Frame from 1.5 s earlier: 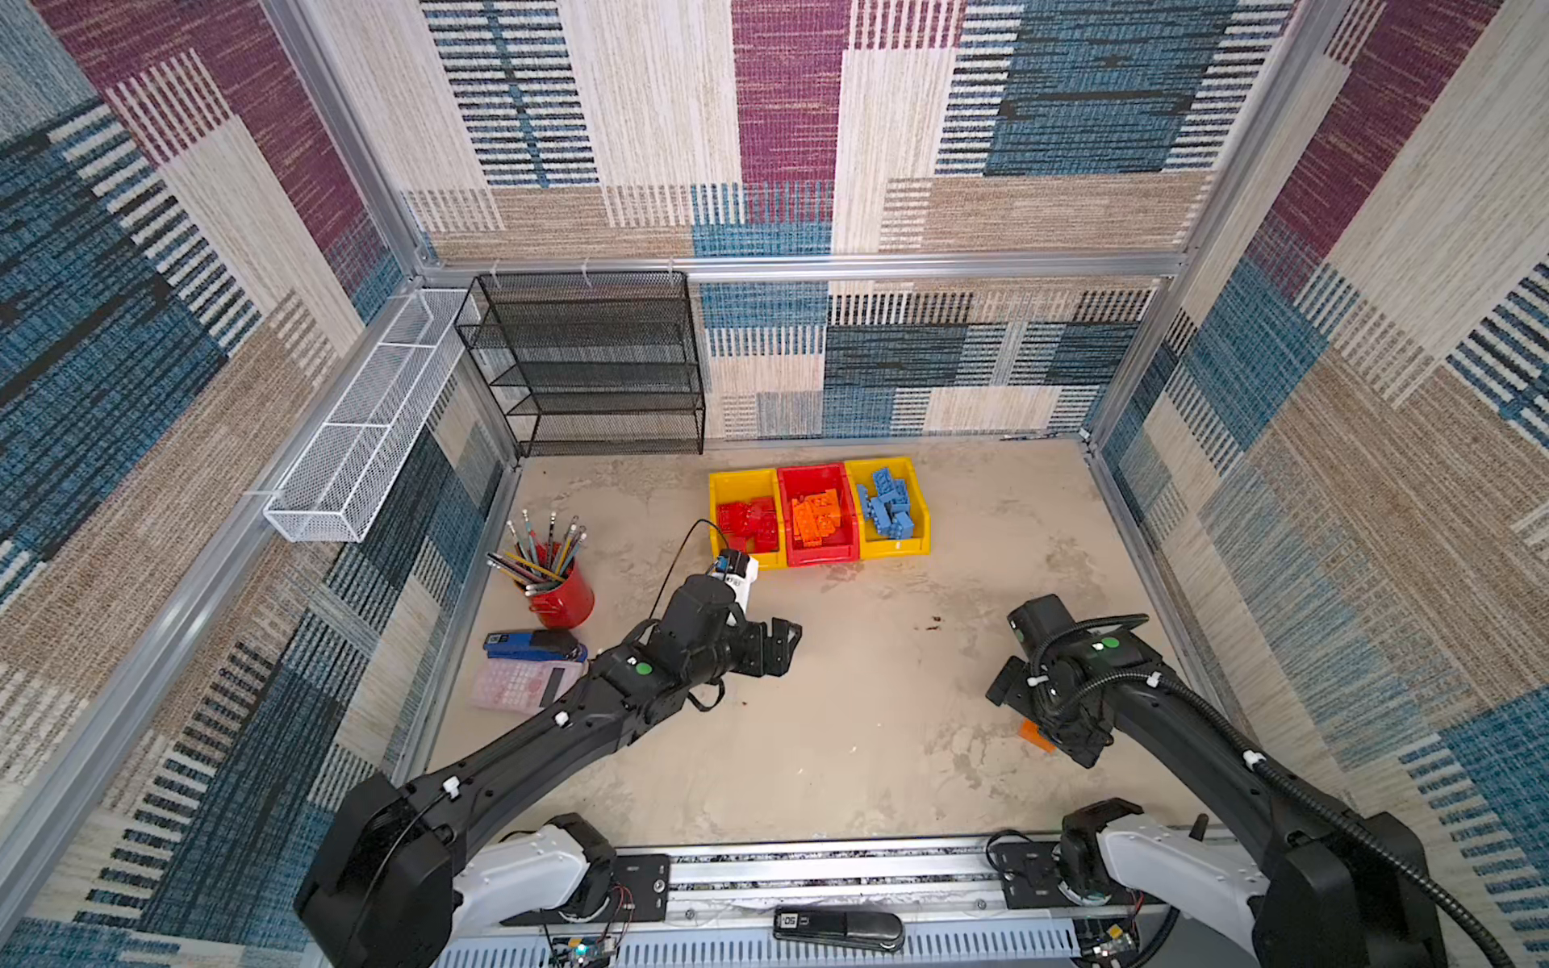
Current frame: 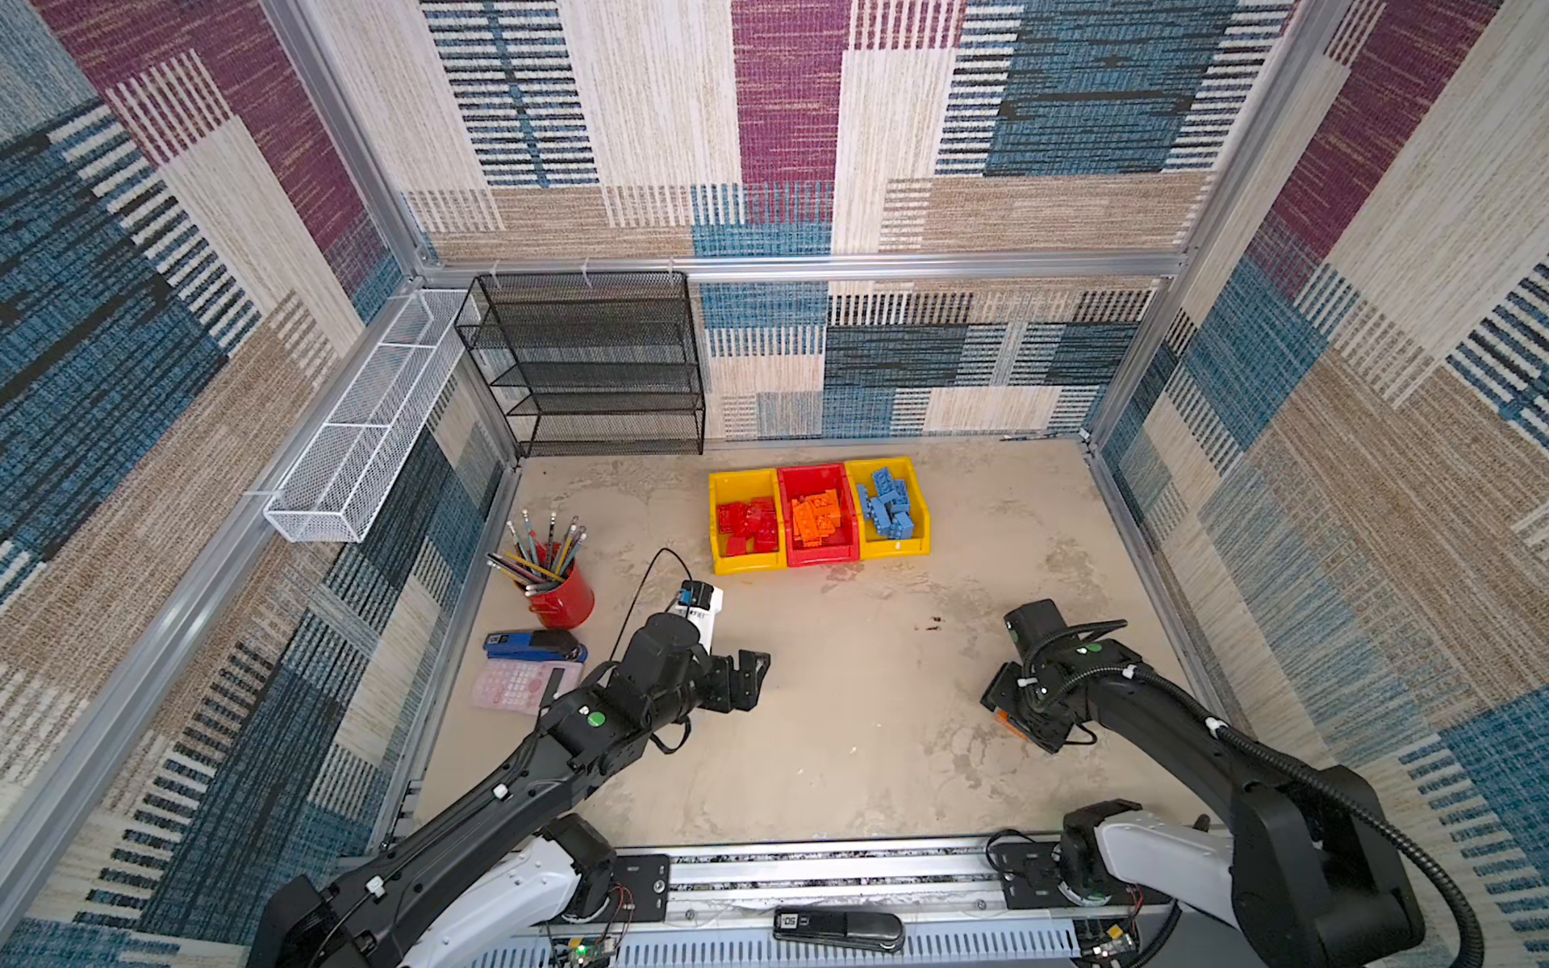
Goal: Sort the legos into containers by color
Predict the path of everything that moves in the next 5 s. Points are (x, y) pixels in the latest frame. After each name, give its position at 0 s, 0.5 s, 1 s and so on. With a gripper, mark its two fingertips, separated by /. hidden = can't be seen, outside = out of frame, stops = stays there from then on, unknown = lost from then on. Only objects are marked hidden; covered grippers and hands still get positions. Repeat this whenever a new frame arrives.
orange lego brick: (1014, 724) (1004, 707) hidden hidden hidden (816, 496) stops
robot's left gripper: (713, 651)/(768, 660) (706, 653)/(762, 661) (704, 641)/(766, 646) (722, 594)/(785, 599) (700, 597)/(765, 600) (633, 588)/(706, 588) (609, 595)/(680, 594) (560, 609)/(626, 599) (563, 596)/(625, 586) (578, 580)/(637, 574) (583, 579)/(642, 575)
robot's right gripper: (990, 705)/(1029, 733) (987, 672)/(1015, 690) (878, 504)/(904, 512) (817, 465)/(841, 467) (793, 466)/(842, 467) (843, 509)/(897, 507) (920, 569)/(982, 564) (967, 563)/(1035, 563) (993, 555)/(1062, 556) stops

